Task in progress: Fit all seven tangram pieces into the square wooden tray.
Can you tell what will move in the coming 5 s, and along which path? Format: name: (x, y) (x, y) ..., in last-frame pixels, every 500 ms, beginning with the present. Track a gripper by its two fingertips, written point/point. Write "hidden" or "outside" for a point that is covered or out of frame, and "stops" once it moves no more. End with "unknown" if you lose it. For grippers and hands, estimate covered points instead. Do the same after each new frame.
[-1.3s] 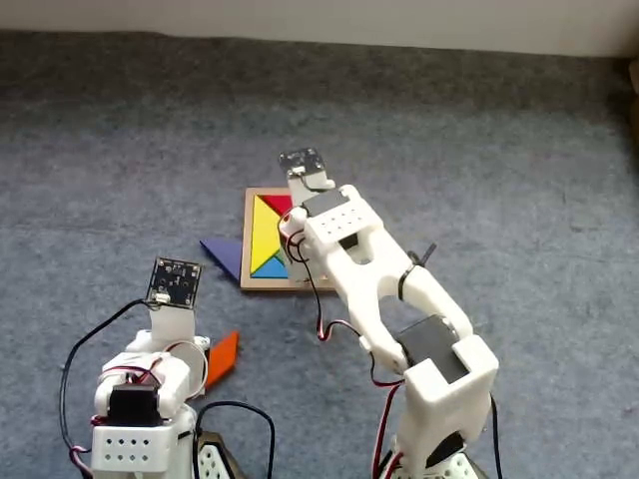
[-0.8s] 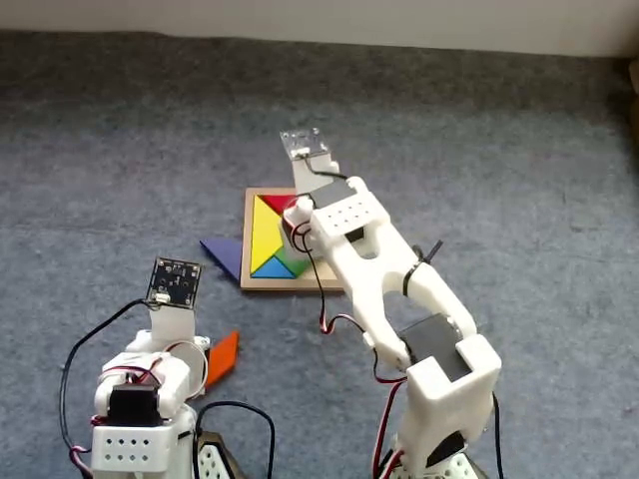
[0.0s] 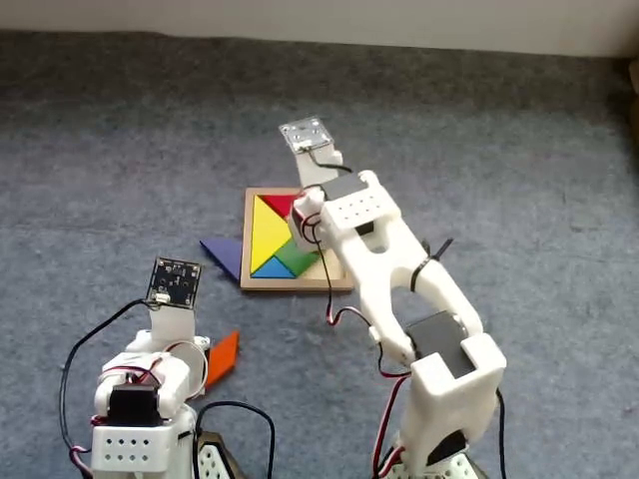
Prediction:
small blue triangle: (273, 269) (273, 269) (273, 269) (273, 269) (273, 269) (273, 269) (269, 272) (266, 273) (262, 274) stops
green square: (297, 255) (297, 255) (297, 255) (297, 255) (297, 255) (297, 255) (294, 259) (291, 263) (288, 266) stops
right gripper: (305, 250)/(332, 242) (308, 252)/(334, 238) (312, 253)/(335, 234) (314, 253)/(336, 231) (310, 253)/(333, 229) (310, 256)/(329, 229) (310, 263)/(324, 233) (307, 255)/(320, 225) (302, 244)/(316, 214) (302, 237)/(316, 207) (310, 240)/(324, 205)

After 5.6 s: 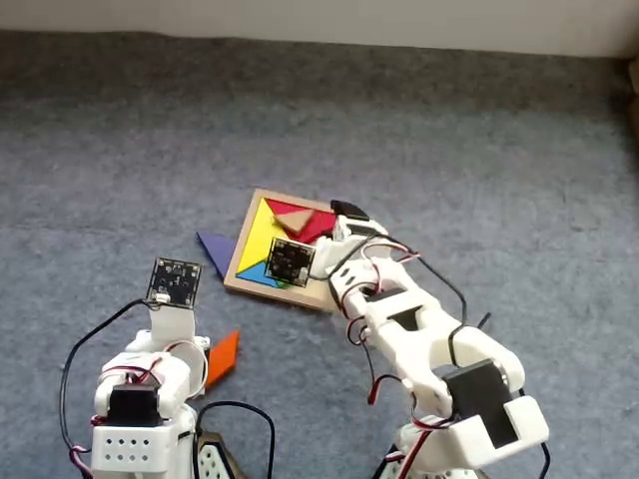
small tan triangle: (295, 221) (291, 220) (291, 220) (291, 226) (291, 233) (296, 239) (301, 244) (308, 249) hidden (310, 252) (310, 252)
right gripper: (321, 242)/(332, 204) (317, 238)/(339, 211) (298, 208)/(329, 189) (291, 215)/(322, 198) (288, 234)/(316, 215) (289, 243)/(316, 225) (290, 249)/(317, 232) (298, 259)/(321, 242) (306, 269)/(326, 250) (321, 264)/(340, 249) (369, 310)/(384, 300)

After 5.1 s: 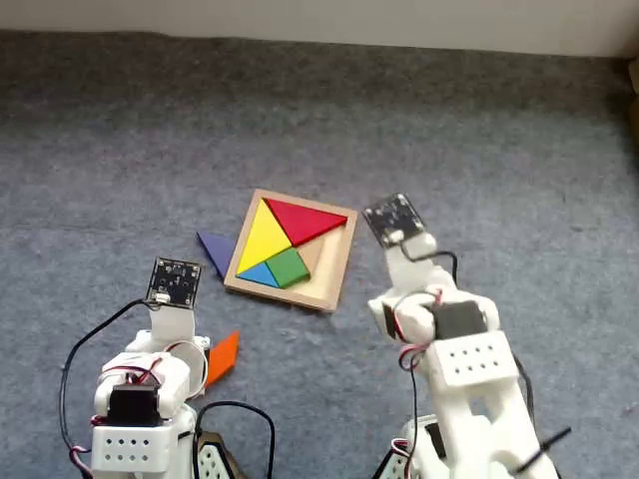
orange parallelogram: (217, 362) (217, 362) (217, 362) (217, 362) (217, 362) (217, 362) (221, 342) (226, 317) (247, 314) (275, 332) (278, 336)
left gripper: (184, 374)/(176, 374) (184, 374)/(176, 374) (184, 374)/(176, 374) (181, 369)/(170, 364) (217, 369)/(174, 341) (233, 392)/(190, 350) (235, 368)/(203, 335) (236, 330)/(214, 310) (249, 313)/(221, 297) (269, 324)/(227, 299) (279, 343)/(241, 309)
right gripper: (380, 321)/(394, 313) (400, 333)/(404, 319) (406, 330)/(410, 314) stops

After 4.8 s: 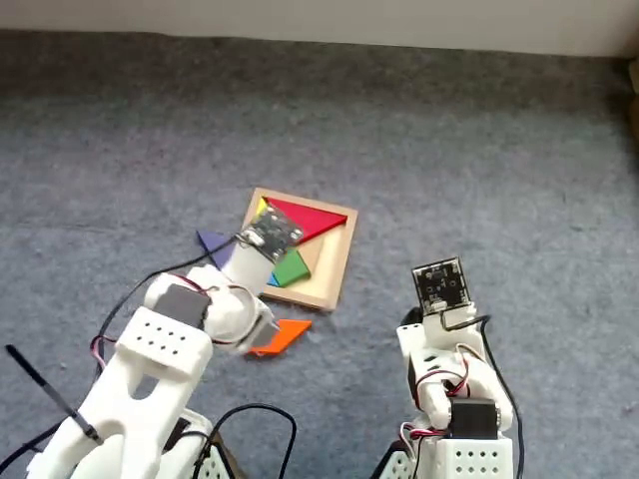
orange parallelogram: (278, 336) (278, 336) (278, 334) (286, 316) (307, 282) (329, 247) (329, 248) stops
left gripper: (275, 336)/(233, 305) (285, 352)/(255, 315) (288, 353)/(269, 320) (291, 327)/(279, 305) (313, 292)/(299, 273) (335, 257)/(318, 241) (328, 246)/(310, 232) (321, 234)/(301, 223) (317, 243)/(300, 232) (315, 251)/(300, 239) (314, 245)/(302, 236)

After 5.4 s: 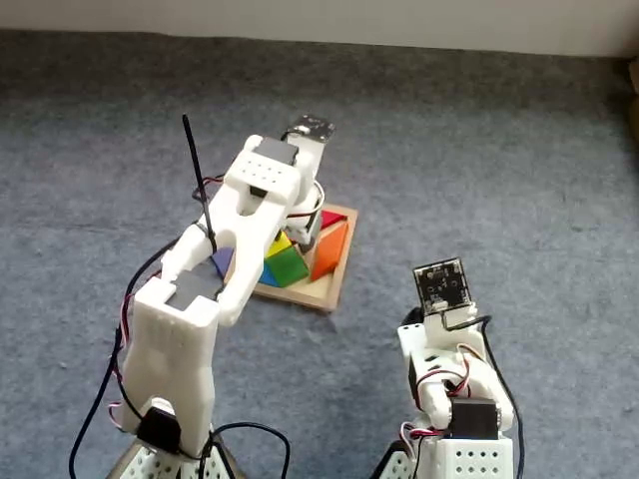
purple triangle: (220, 249) (220, 249) (220, 249) (220, 249) (220, 249) (219, 250) (219, 249) (219, 258) (218, 264) (216, 266) (212, 266)
left gripper: (309, 249)/(298, 239) (305, 245)/(293, 236) (302, 241)/(289, 232) (250, 234)/(210, 230) (235, 241)/(186, 243) (240, 245)/(193, 250) (244, 244)/(199, 249) (248, 252)/(205, 248) (252, 264)/(206, 253) (247, 270)/(198, 259) (240, 270)/(190, 260)

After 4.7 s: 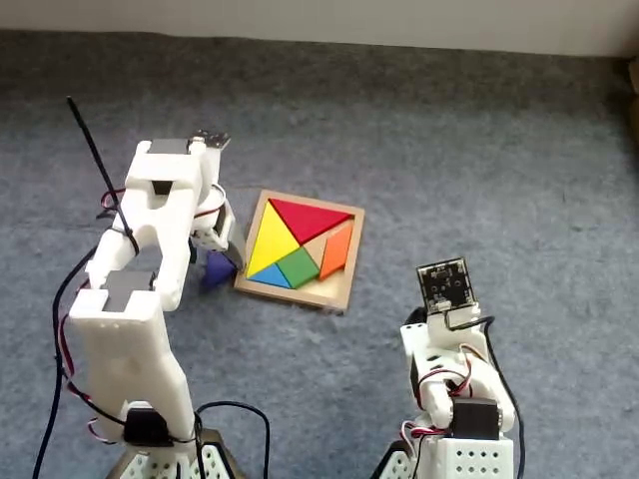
purple triangle: (216, 266) (210, 266) (205, 266) (202, 267) (200, 267) (203, 260) (208, 250) (251, 264) (305, 282) (317, 301) (321, 304)
left gripper: (243, 270)/(194, 260) (238, 270)/(188, 259) (233, 269)/(183, 258) (231, 272)/(182, 260) (232, 277)/(183, 265) (235, 268)/(191, 255) (239, 256)/(199, 241) (281, 274)/(244, 253) (333, 300)/(298, 270) (343, 315)/(307, 285) (345, 315)/(305, 282)

